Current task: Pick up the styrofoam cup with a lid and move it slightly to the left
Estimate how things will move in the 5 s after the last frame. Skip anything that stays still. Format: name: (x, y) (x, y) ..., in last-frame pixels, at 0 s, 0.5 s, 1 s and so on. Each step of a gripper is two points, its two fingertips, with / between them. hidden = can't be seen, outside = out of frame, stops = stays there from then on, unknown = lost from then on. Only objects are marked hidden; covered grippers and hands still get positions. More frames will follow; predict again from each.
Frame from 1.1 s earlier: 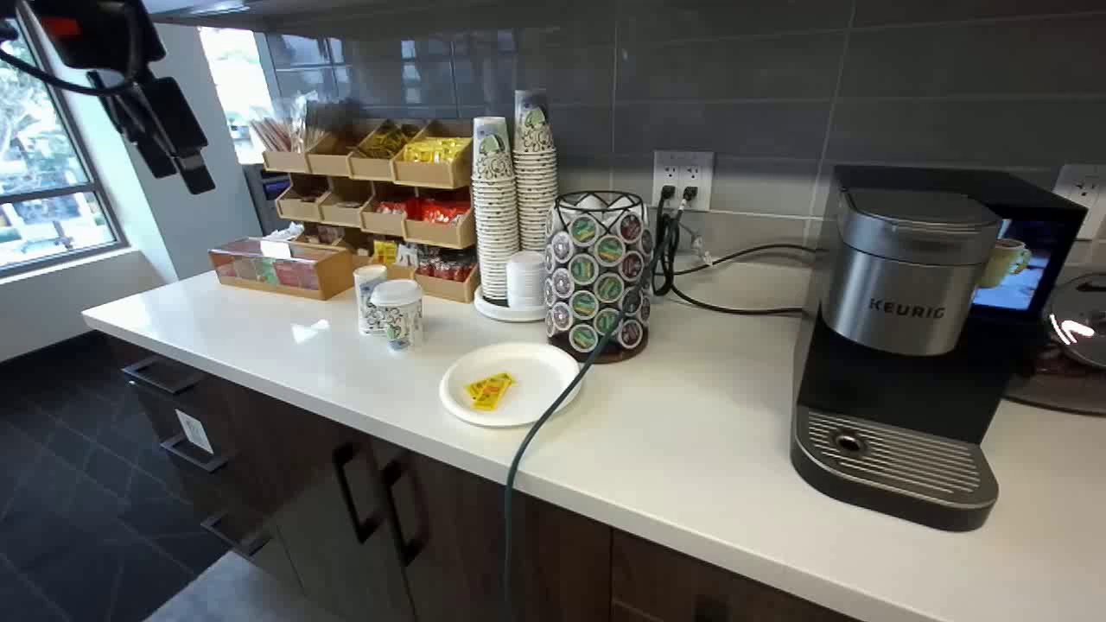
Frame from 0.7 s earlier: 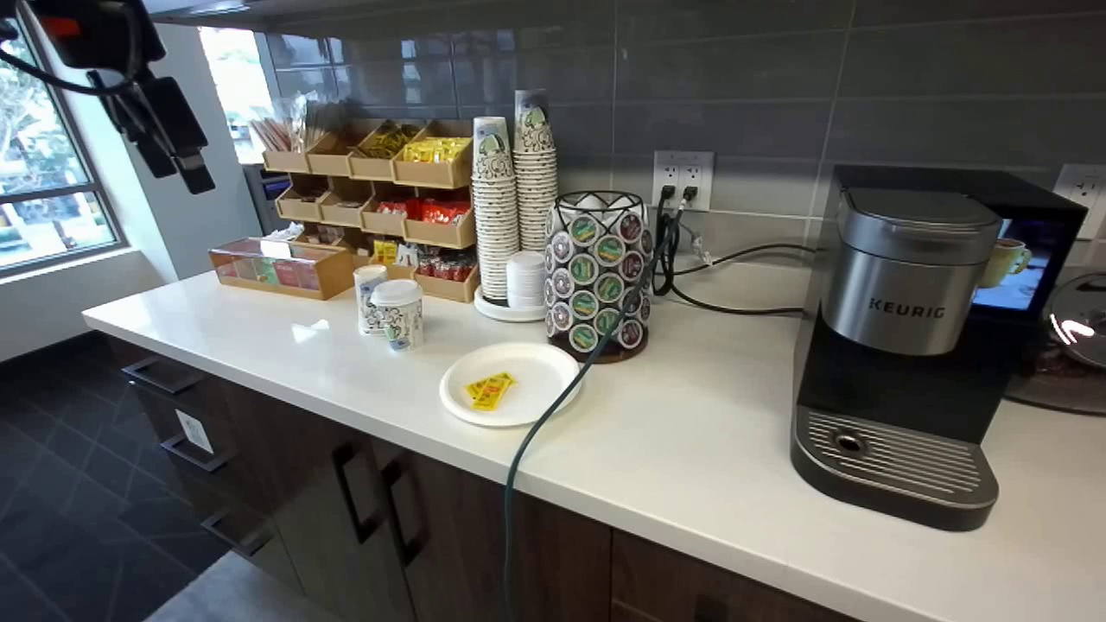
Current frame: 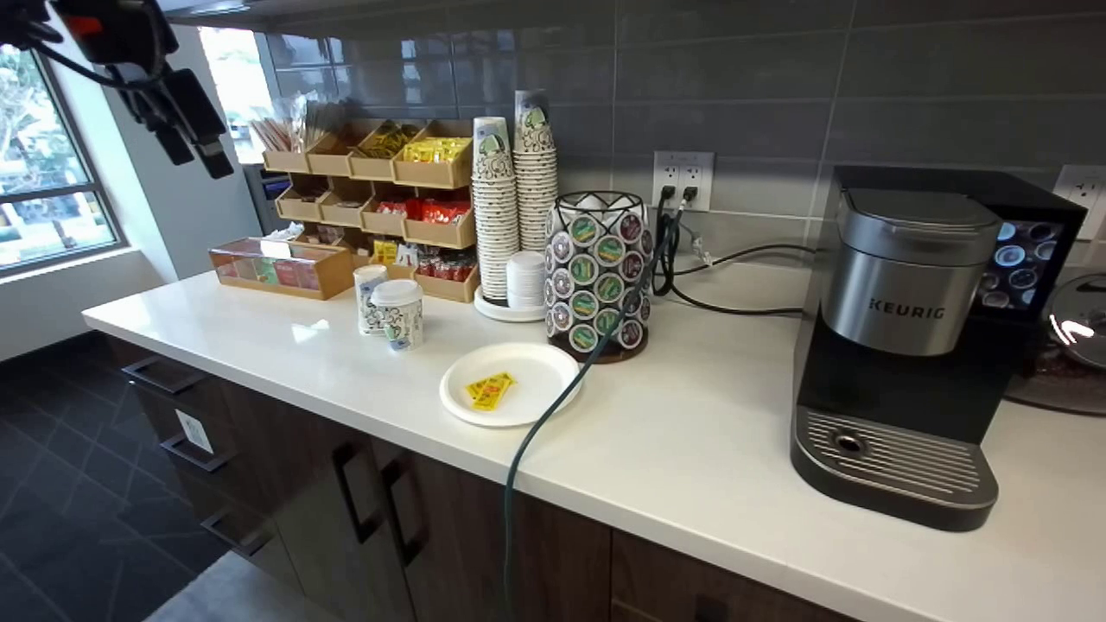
gripper: (227, 177)/(190, 165) (300, 197)/(265, 187) (355, 235)/(326, 226) (364, 238)/(335, 228) (375, 237)/(346, 229) (400, 262)/(371, 255) (414, 282)/(385, 274) (415, 287)/(386, 277) (417, 291)/(388, 280) stops

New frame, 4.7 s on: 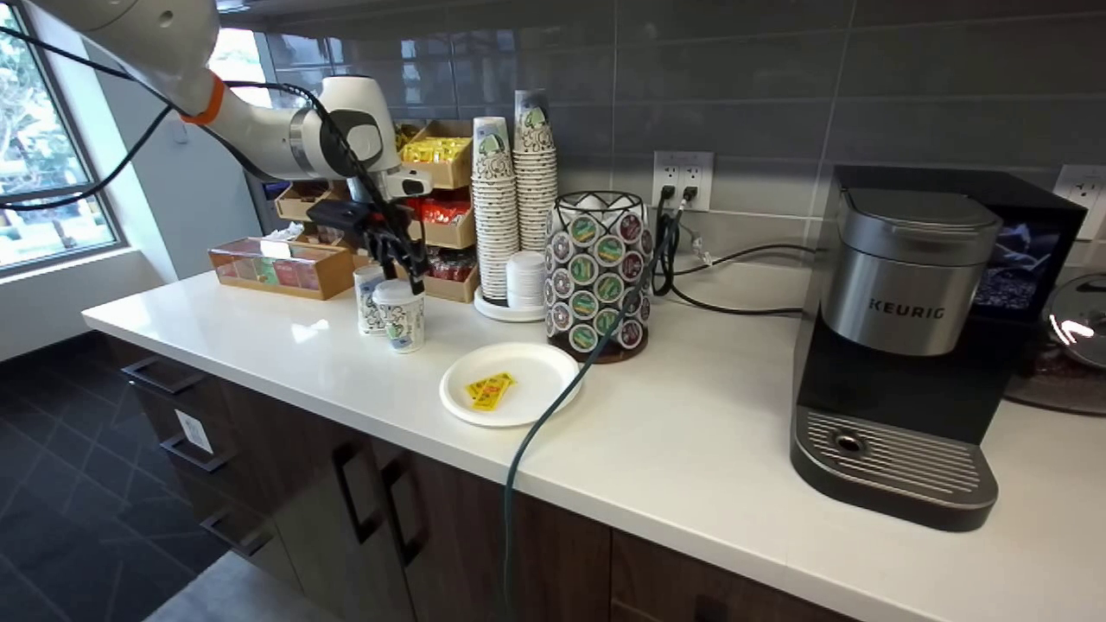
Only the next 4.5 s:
patterned cup with white lid: (401, 314) (401, 313) (418, 308) (439, 303) (460, 301) (471, 303) (477, 308) stops
gripper: (420, 293)/(395, 285) (419, 292)/(395, 283) (429, 284)/(406, 275) (459, 283)/(437, 273) (480, 278)/(461, 267) (486, 285)/(471, 273) (492, 287)/(476, 272) (479, 282)/(457, 270) (418, 249)/(384, 244) (366, 210)/(324, 208)

